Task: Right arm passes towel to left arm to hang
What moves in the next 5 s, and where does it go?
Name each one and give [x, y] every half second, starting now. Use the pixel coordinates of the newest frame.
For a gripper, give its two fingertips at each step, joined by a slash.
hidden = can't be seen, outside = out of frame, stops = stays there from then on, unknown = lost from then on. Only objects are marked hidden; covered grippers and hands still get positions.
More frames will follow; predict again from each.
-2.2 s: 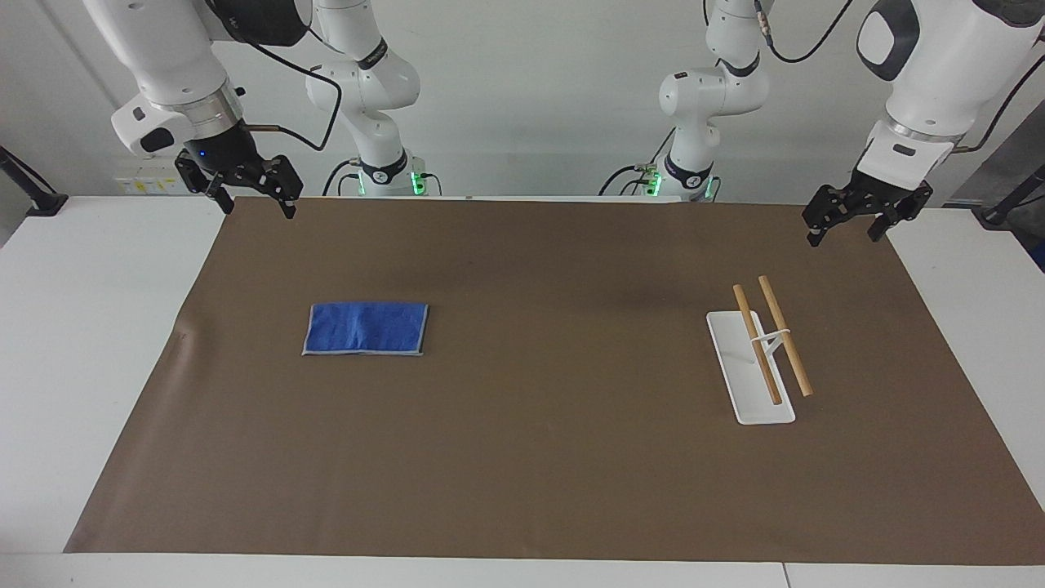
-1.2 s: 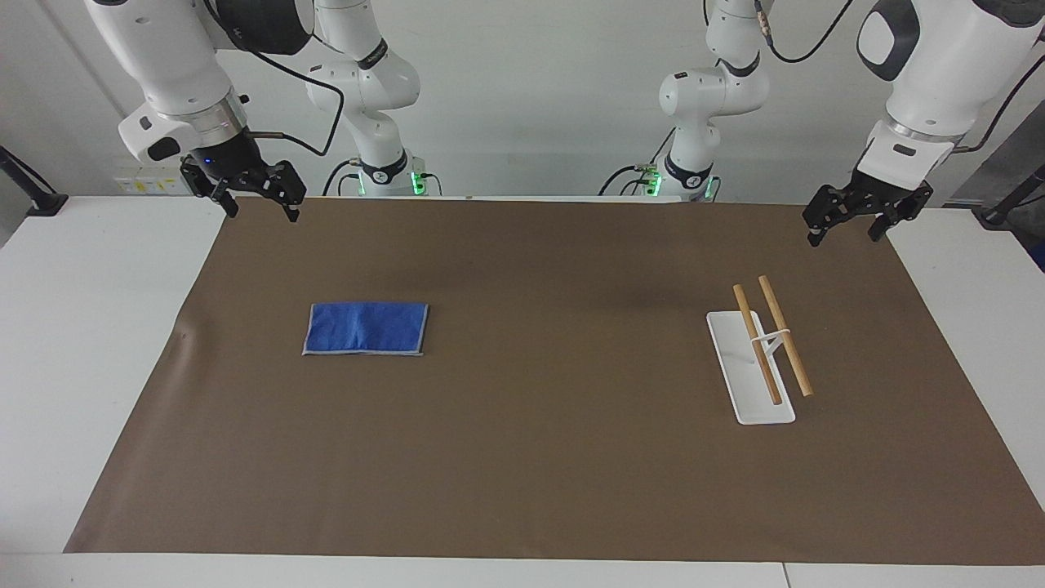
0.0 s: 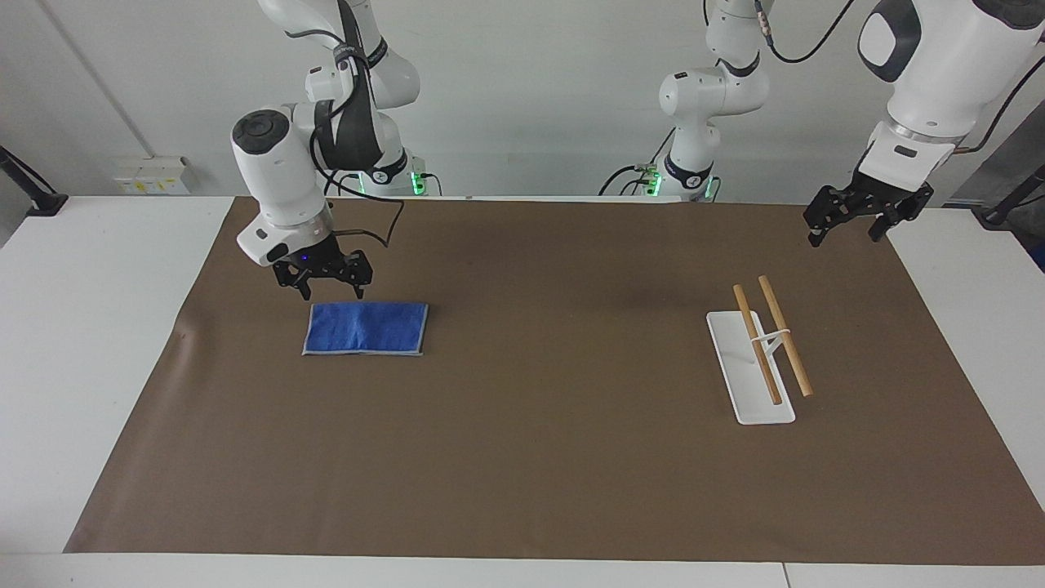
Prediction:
blue towel: [366, 328] [366, 328] [366, 329] [366, 333] [378, 343] [396, 338] [434, 328] [519, 328] [559, 316] [586, 306] [600, 302]
robot's left gripper: [817, 242]/[873, 237] [815, 242]/[871, 237] [813, 242]/[869, 237] [811, 242]/[866, 238] [811, 242]/[866, 238] [813, 242]/[868, 238] [813, 242]/[868, 238] [810, 243]/[863, 236] [756, 254]/[793, 242] [677, 267]/[696, 251] [656, 286]/[665, 268]
robot's right gripper: [309, 296]/[358, 295] [328, 328]/[373, 326] [334, 331]/[376, 329] [351, 334]/[362, 334] [362, 332]/[364, 332] [382, 326]/[384, 325] [423, 317]/[425, 317] [506, 318]/[507, 317] [541, 310]/[542, 310] [580, 293]/[580, 293] [587, 293]/[587, 293]

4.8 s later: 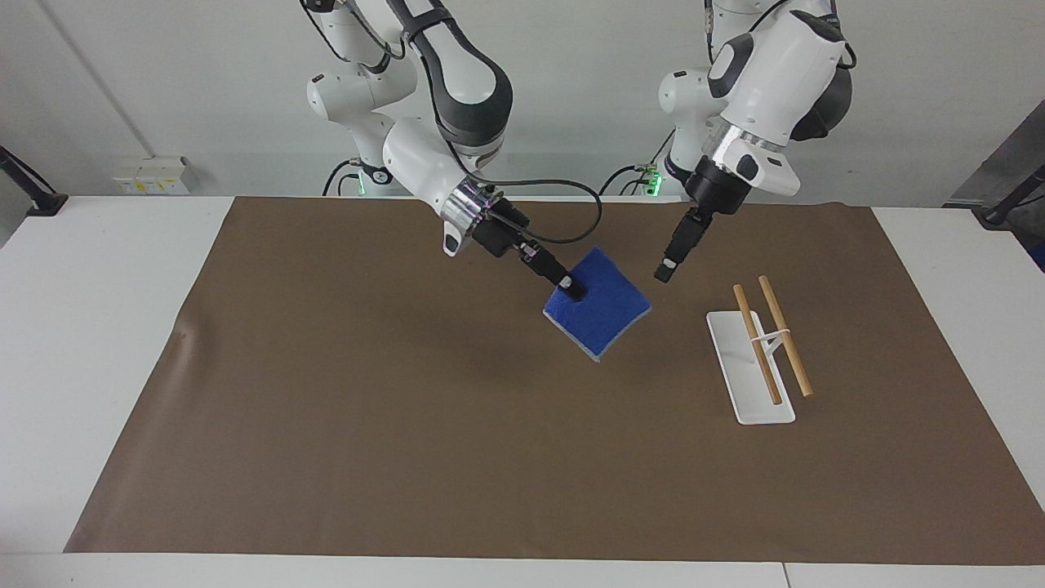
blue towel: [598, 304] [603, 301] [608, 297] [614, 296] [616, 296] [620, 296] [673, 330] [708, 335] [769, 346] [783, 346] [788, 345]
robot's left gripper: [663, 277]/[675, 260] [653, 294]/[658, 276] [647, 309]/[652, 289] [645, 310]/[650, 290] [643, 308]/[645, 304] [648, 308]/[648, 308] [693, 325]/[693, 324] [729, 338]/[729, 337] [800, 344]/[799, 344] [824, 344]/[823, 343] [830, 343]/[830, 342]
robot's right gripper: [582, 296]/[582, 296] [587, 294]/[588, 294] [596, 290]/[596, 290] [598, 288]/[598, 288] [599, 287]/[599, 287] [601, 286]/[601, 286] [574, 302]/[579, 302] [503, 337]/[532, 327] [451, 362]/[494, 345] [394, 370]/[443, 348] [338, 348]/[391, 329]

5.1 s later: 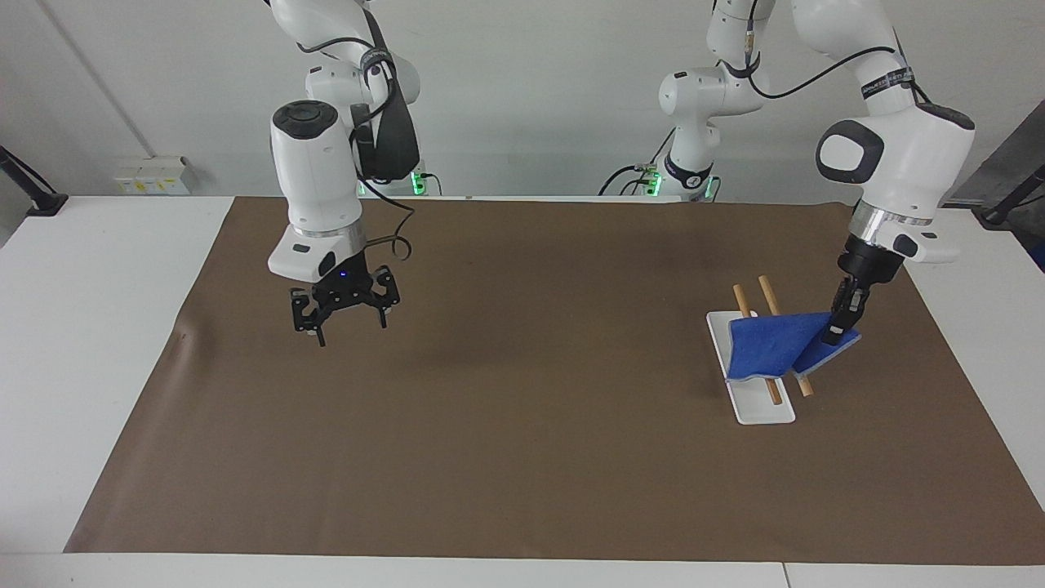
robot's left gripper: [831, 342]/[831, 342] [845, 336]/[845, 336] [831, 331]/[832, 330] [819, 322]/[819, 321] [813, 320]/[813, 319] [815, 325]/[817, 318] [819, 329]/[824, 310] [855, 327]/[857, 306] [888, 307]/[889, 285] [868, 272]/[882, 251] [842, 247]/[876, 234]
robot's right gripper: [325, 342]/[380, 325] [281, 295]/[344, 295] [244, 238]/[302, 245] [220, 220]/[275, 229] [221, 219]/[278, 227] stops

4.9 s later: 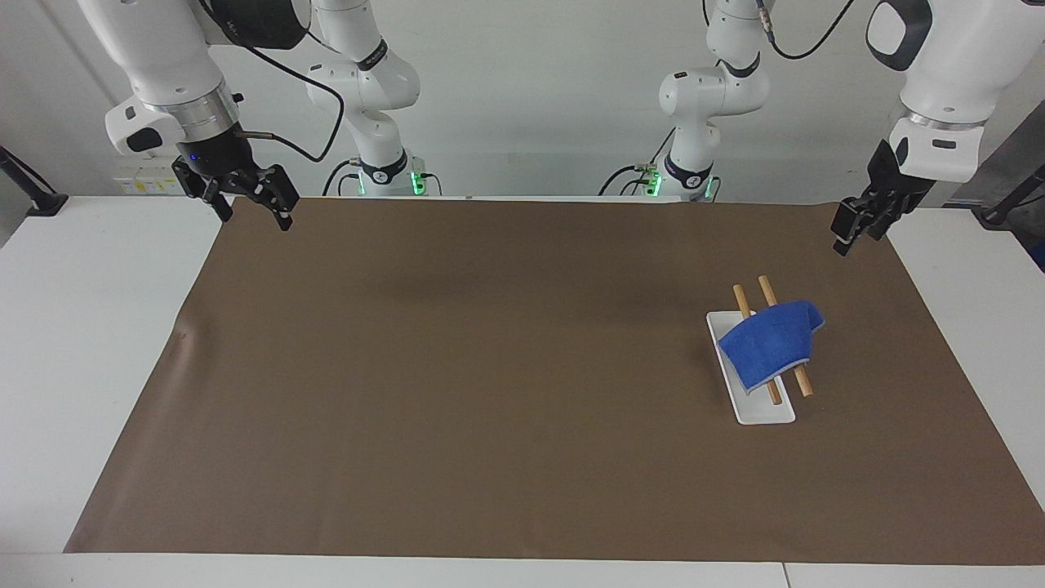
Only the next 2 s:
robot's left gripper: [844, 251]/[875, 237] [827, 232]/[872, 222] [822, 231]/[875, 221] [812, 229]/[870, 226] [808, 230]/[865, 228]

